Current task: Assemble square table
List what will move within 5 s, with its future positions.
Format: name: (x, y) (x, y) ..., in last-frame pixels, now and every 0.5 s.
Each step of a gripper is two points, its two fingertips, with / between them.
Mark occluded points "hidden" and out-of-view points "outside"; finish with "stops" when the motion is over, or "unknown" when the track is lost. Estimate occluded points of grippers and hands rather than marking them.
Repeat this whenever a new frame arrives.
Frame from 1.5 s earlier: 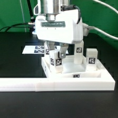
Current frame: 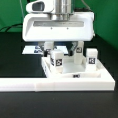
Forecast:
gripper: (47, 57)/(68, 56) (51, 56)/(63, 56) (52, 56)/(62, 56) (52, 56)/(60, 56) (55, 55)/(59, 56) (55, 55)/(62, 57) (50, 56)/(67, 57) (46, 56)/(67, 57) (45, 56)/(67, 56) (44, 56)/(65, 56) (49, 56)/(59, 56)

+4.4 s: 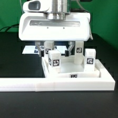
white square tabletop: (69, 69) (69, 68) (69, 68) (70, 67) (71, 68) (70, 69) (70, 69) (70, 69) (70, 69) (71, 69) (72, 69)
white table leg: (90, 60) (90, 60) (91, 60) (91, 58) (92, 59) (91, 61) (91, 61) (91, 61) (91, 61) (92, 61) (92, 62)
white table leg: (79, 52) (79, 52) (79, 52) (80, 51) (80, 52) (81, 52) (81, 52) (81, 52) (81, 52) (82, 53) (85, 53)
white table leg: (49, 53) (49, 53) (49, 53) (50, 53) (51, 53) (51, 53) (51, 53) (51, 53) (51, 53) (52, 53) (54, 53)
gripper: (43, 56)/(65, 56) (49, 56)/(59, 56) (51, 56)/(60, 57) (52, 55)/(59, 56) (55, 55)/(58, 56) (55, 55)/(58, 56) (49, 55)/(64, 57) (48, 55)/(68, 56) (47, 56)/(69, 56) (51, 56)/(64, 56) (52, 56)/(62, 56)

